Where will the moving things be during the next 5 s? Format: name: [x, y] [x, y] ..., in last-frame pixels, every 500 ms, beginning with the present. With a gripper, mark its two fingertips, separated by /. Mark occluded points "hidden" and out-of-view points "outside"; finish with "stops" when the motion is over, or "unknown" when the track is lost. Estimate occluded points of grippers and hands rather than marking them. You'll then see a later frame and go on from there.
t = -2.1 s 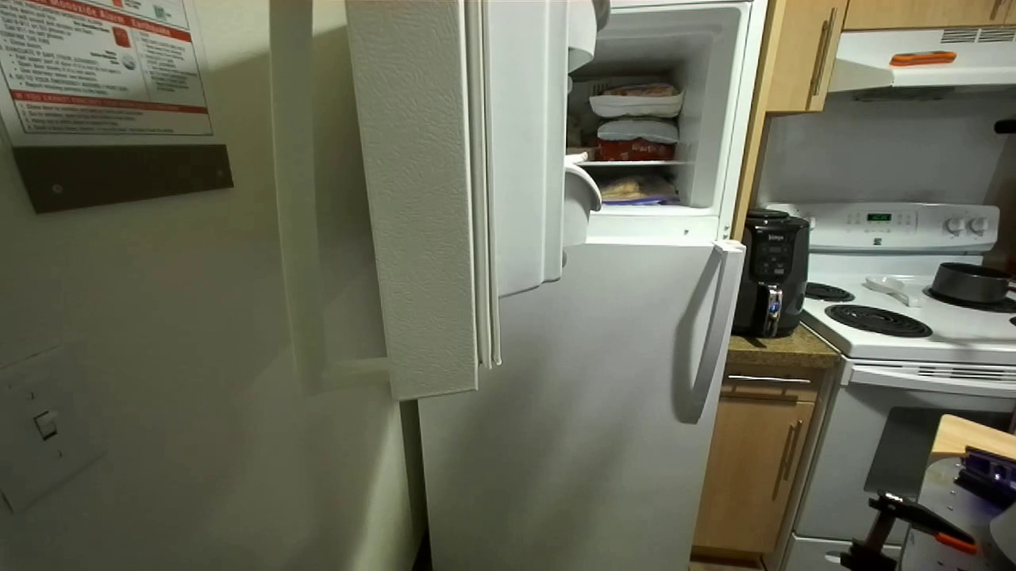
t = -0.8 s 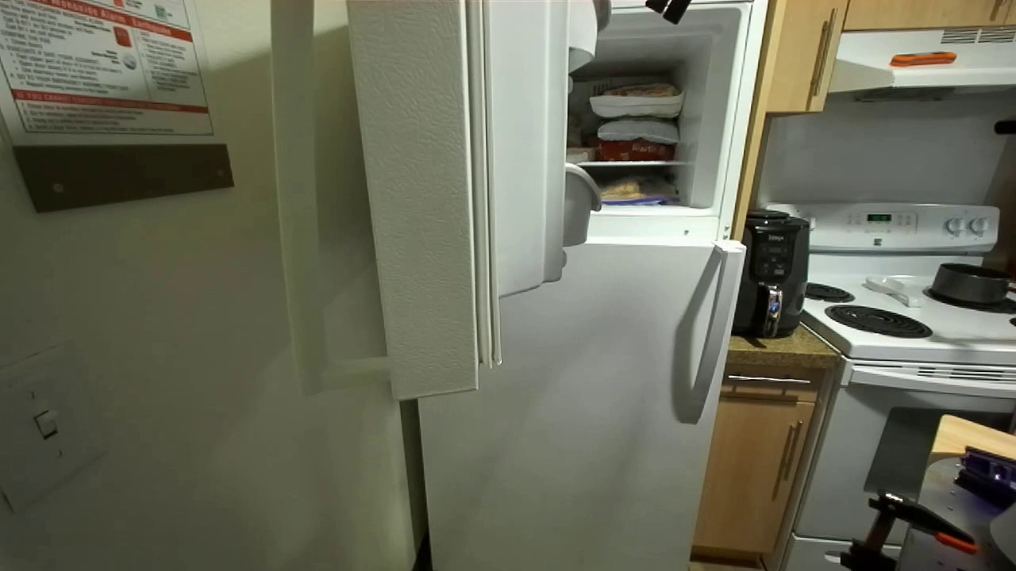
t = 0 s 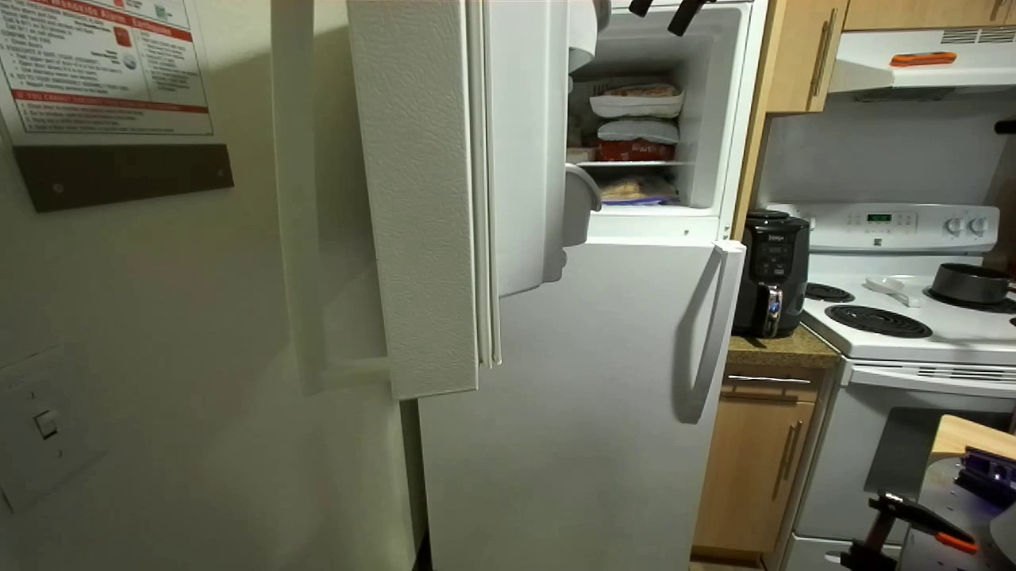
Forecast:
gripper: [674, 33]/[637, 15] [672, 32]/[632, 12] [672, 31]/[629, 11] [669, 29]/[625, 7] [660, 31]/[614, 7] [648, 39]/[601, 16] [639, 40]/[590, 17] [634, 46]/[584, 22] [634, 51]/[583, 28] [636, 64]/[585, 44] [635, 67]/[585, 47]

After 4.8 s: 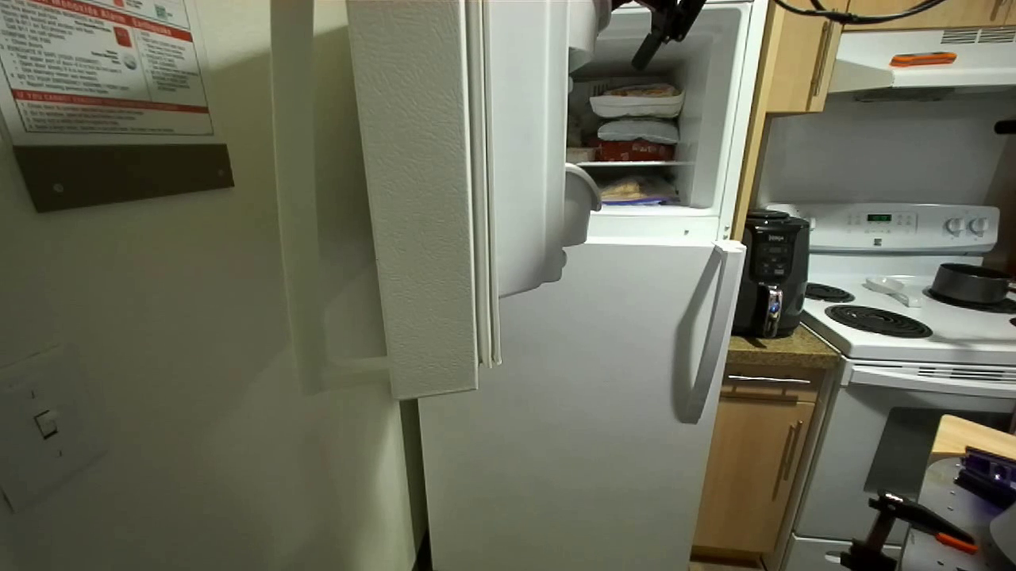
gripper: [635, 67]/[585, 47] [635, 67]/[585, 47] [635, 67]/[585, 47] [637, 55]/[586, 33] outside outside outside outside outside [658, 13]/outside [656, 17]/outside

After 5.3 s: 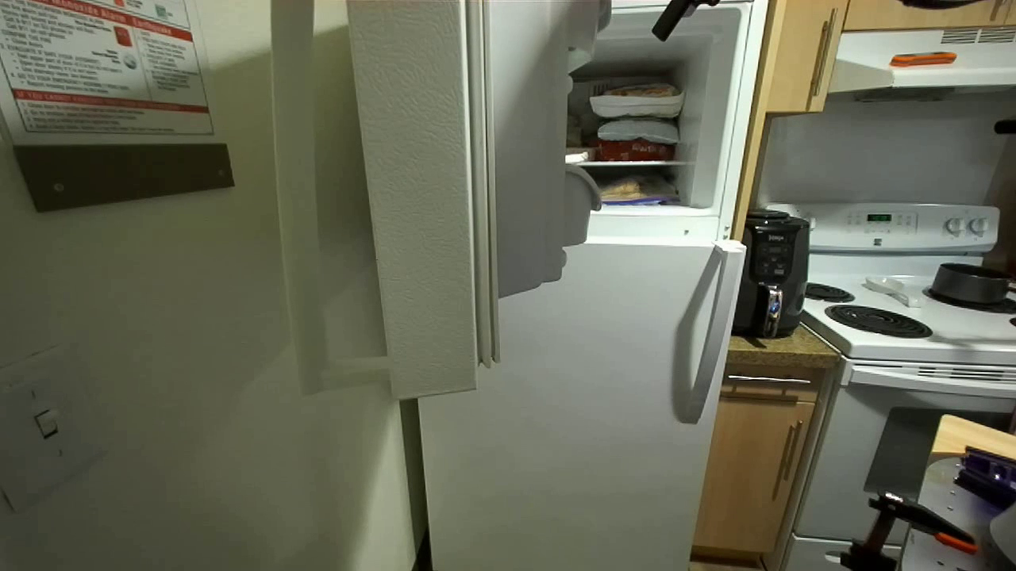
white freezer door: [456, 167] [460, 167] [467, 167] [488, 165] stops
gripper: [656, 35]/outside [646, 50]/[585, 13] [648, 59]/[588, 25] [654, 62]/[597, 31] [672, 40]/[618, 8] [701, 13]/outside outside outside outside outside outside

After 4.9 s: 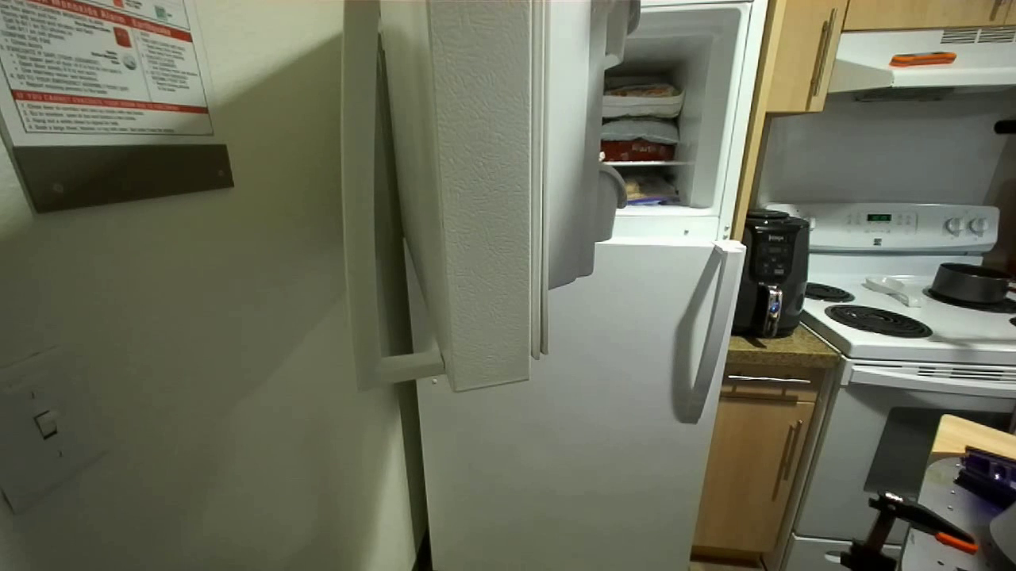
gripper: outside outside [710, 3]/outside [711, 9]/outside [709, 8]/outside [709, 8]/outside [706, 11]/outside [685, 25]/outside [674, 42]/[624, 0] [674, 59]/[625, 21] [675, 61]/[625, 24]

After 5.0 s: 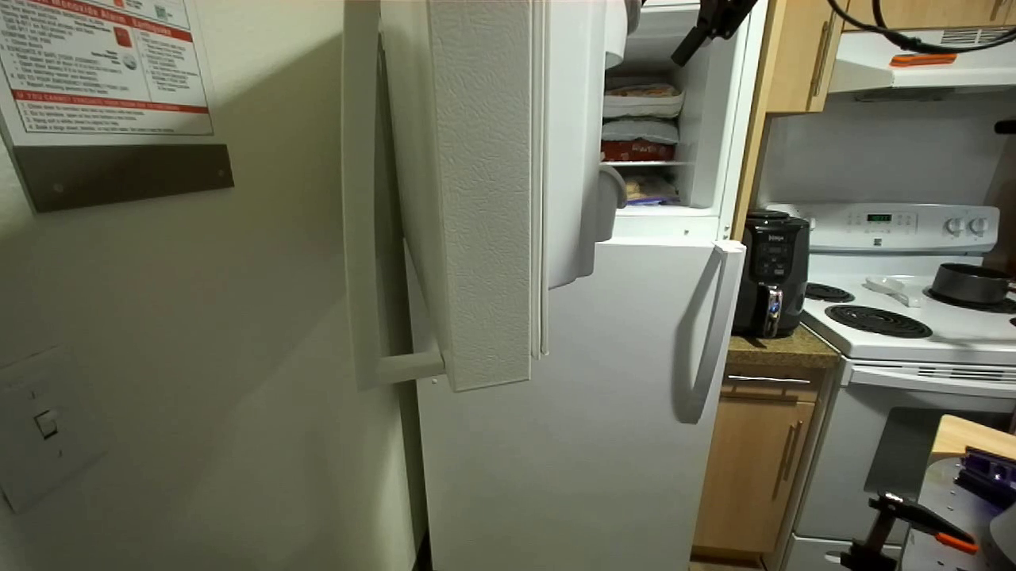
white freezer door: [494, 163] [491, 163] [491, 163] [491, 163] [491, 163] [491, 163] [495, 163] [506, 162] [518, 160] [550, 153] [576, 145]
gripper: [675, 61]/[625, 24] [676, 77]/[626, 42] [676, 72]/[627, 37] [683, 25]/outside [669, 31]/outside [645, 41]/outside [650, 50]/[598, 6] [659, 70]/[606, 33] [670, 83]/[618, 53] [686, 92]/[636, 69] [701, 91]/[655, 71]

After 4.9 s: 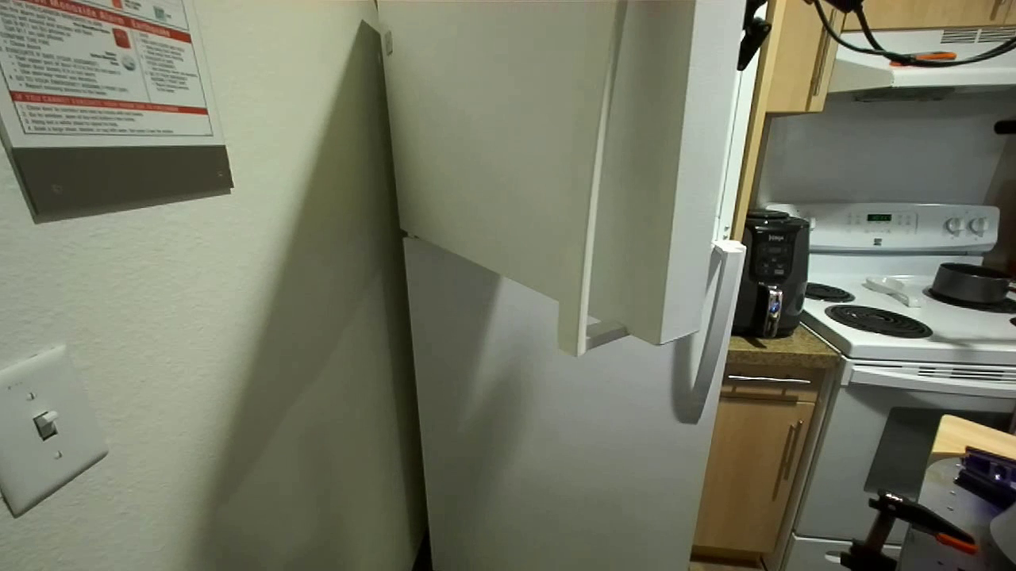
white freezer door: [575, 146] [588, 141] [589, 141] [589, 141] [588, 142] [587, 142] [589, 142] [592, 140] [600, 136] stops
gripper: [699, 91]/[653, 71] [703, 89]/[658, 69] [703, 89]/[658, 69] [708, 76]/[662, 55] [705, 53]/[659, 29] [710, 30]/[664, 2] [725, 16]/outside [741, 15]/outside [754, 7]/outside [767, 8]/outside outside

